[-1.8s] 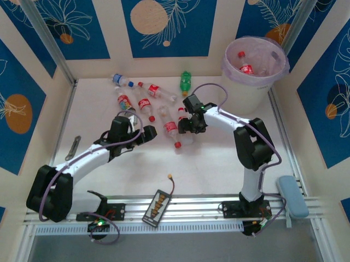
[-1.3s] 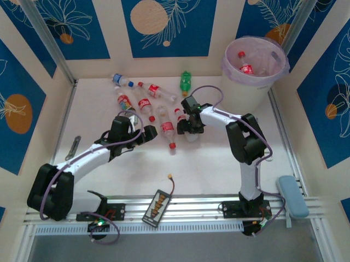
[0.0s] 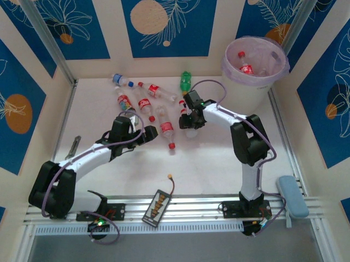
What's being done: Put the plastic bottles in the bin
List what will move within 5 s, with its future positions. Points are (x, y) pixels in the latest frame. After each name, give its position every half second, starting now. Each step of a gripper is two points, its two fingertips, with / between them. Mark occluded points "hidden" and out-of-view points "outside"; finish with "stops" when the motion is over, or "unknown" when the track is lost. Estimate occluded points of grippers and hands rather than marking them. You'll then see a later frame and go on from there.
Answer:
white bottle with red cap: (188, 120) (210, 92) (232, 64) (255, 36) hidden hidden hidden hidden hidden (259, 69) (259, 69)
robot's right gripper: (184, 126)/(192, 125) (191, 94)/(201, 92) (237, 53)/(249, 53) (250, 51)/(261, 50) (252, 56)/(263, 57) (248, 60)/(263, 61) (250, 55)/(263, 56) (246, 56)/(261, 57) (223, 56)/(244, 54) (183, 100)/(201, 95) (164, 131)/(178, 126)

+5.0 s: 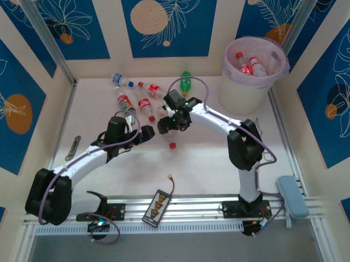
clear cola bottle with red cap: (167, 126) (167, 126) (167, 126) (171, 121) (187, 98) (230, 57) (259, 31) (255, 45) (251, 50) (239, 59) (238, 59)
robot's right gripper: (164, 130)/(178, 125) (162, 133)/(176, 130) (163, 133)/(176, 130) (166, 132)/(176, 129) (178, 109)/(188, 106) (224, 68)/(235, 67) (248, 43)/(259, 43) (248, 56)/(258, 56) (245, 60)/(259, 62) (246, 55)/(262, 56) (246, 58)/(258, 59)

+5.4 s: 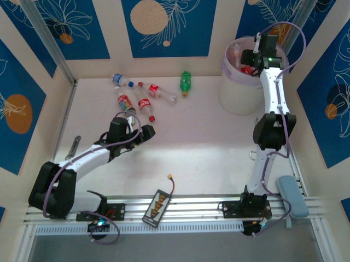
white-capped bottle with red and green label: (125, 102) (125, 102) (125, 102) (124, 103) (124, 103) (127, 103) (154, 110) (175, 116) (179, 116) (194, 94) (230, 60)
robot's left gripper: (141, 139)/(153, 132) (135, 130)/(149, 123) (119, 109)/(134, 102) (117, 109)/(132, 101) (120, 110)/(130, 105) (122, 112)/(130, 109) (155, 119)/(161, 120) (171, 123)/(175, 126) (174, 124)/(178, 126) (166, 115)/(174, 120) (142, 124)/(158, 124)
robot's right gripper: (246, 57)/(258, 58) (250, 48)/(270, 50) (216, 91)/(235, 91) (211, 124)/(228, 125) (212, 131)/(228, 133) (207, 130)/(222, 132) (181, 119)/(194, 123) (176, 109)/(187, 114) (178, 108)/(185, 111) (188, 92)/(195, 94) (237, 43)/(250, 43)

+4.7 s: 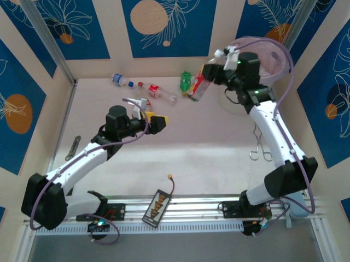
white-capped bottle with red and green label: (203, 80) (249, 47) (257, 52) (260, 51) (262, 50) (264, 46) (258, 43) (252, 40) stops
robot's left gripper: (154, 115)/(166, 118) (141, 126)/(157, 125) (141, 128)/(157, 126) (140, 128)/(157, 126) (140, 128)/(157, 127) (141, 129)/(157, 127) (141, 129)/(157, 127) (140, 128)/(156, 127) (138, 125)/(155, 122) (131, 109)/(148, 102) (135, 114)/(149, 109)
robot's right gripper: (204, 68)/(213, 69) (251, 36)/(264, 36) (256, 41)/(269, 39) (259, 45)/(271, 44) (259, 43)/(271, 43) (254, 56)/(270, 57) (245, 53)/(262, 52) (247, 47)/(264, 47) (248, 49)/(265, 49) (233, 82)/(249, 83) (230, 98)/(245, 99)

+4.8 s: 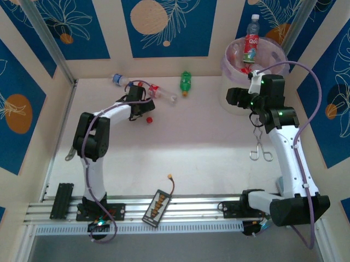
clear cola bottle with red cap: (143, 104) (145, 109) (147, 114) (154, 117) (169, 120) (172, 120) (215, 68) (250, 34) (252, 45) (248, 57) (247, 62)
robot's left gripper: (133, 112)/(149, 106) (137, 114)/(149, 110) (135, 120)/(145, 117) (154, 128)/(163, 129) (169, 130)/(175, 132) (170, 129)/(178, 132) (161, 122)/(171, 128) (160, 126)/(171, 130) (160, 128)/(172, 131) stops
robot's right gripper: (231, 93)/(246, 94) (229, 103)/(244, 104) (218, 112)/(232, 113) (180, 115)/(192, 117) (169, 111)/(179, 114) (169, 110)/(175, 112) (207, 65)/(217, 65) (244, 26)/(259, 23) (252, 37)/(264, 33) (245, 53)/(258, 46) (243, 56)/(263, 47)

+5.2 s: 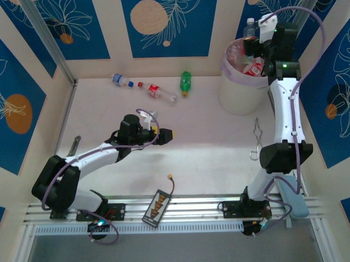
white-capped bottle with red and green label: (249, 42) (249, 42) (250, 41) (254, 42) (256, 33) (259, 33) (261, 48) (262, 58) stops
robot's left gripper: (162, 130)/(173, 132) (162, 130)/(174, 132) (162, 130)/(173, 132) (162, 130)/(173, 132) (161, 130)/(173, 132) (161, 130)/(173, 132) (161, 130)/(173, 132) (161, 130)/(173, 132) (142, 119)/(156, 114) (129, 98)/(144, 90) (138, 97)/(151, 87)
robot's right gripper: (250, 41)/(272, 35) (243, 43)/(260, 44) (248, 44)/(264, 46) (247, 47)/(260, 49) (247, 45)/(259, 46) (254, 41)/(267, 39) (253, 52)/(271, 48) (255, 43)/(274, 43) (241, 58)/(256, 59) (222, 90)/(237, 90) (224, 112)/(239, 112)

